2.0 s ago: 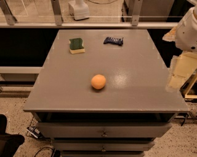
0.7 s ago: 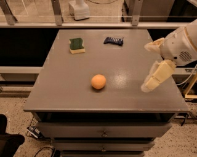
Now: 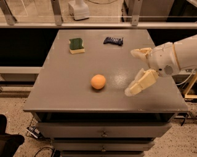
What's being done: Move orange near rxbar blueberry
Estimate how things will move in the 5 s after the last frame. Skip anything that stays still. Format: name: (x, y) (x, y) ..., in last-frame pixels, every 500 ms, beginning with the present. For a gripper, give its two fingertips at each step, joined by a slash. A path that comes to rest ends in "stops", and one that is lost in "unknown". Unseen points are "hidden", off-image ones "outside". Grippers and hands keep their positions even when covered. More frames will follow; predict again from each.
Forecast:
robot gripper: (131, 52)/(126, 94) (130, 52)/(125, 93) (127, 52)/(119, 94) (120, 53)/(111, 95) (114, 56)/(105, 95) (109, 59)/(100, 95) (103, 61)/(95, 96) (99, 65)/(93, 96) (94, 73)/(90, 90) (92, 75)/(89, 88) (91, 76)/(89, 88)

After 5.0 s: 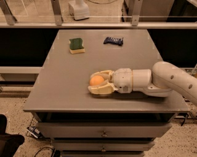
orange: (97, 82) (99, 79) (106, 68) (112, 59) (118, 50) (124, 49) (130, 48) (133, 46) (133, 45) (131, 44) (129, 45)
robot gripper: (91, 76)/(89, 88) (93, 73)/(91, 85) (100, 63)/(98, 73) (107, 54)/(104, 64) (113, 46)/(110, 54) (119, 45)/(116, 52) (125, 44)/(122, 50) (128, 42)/(125, 48) (128, 41)/(124, 47) (126, 41)/(123, 46) (124, 42)/(121, 47)

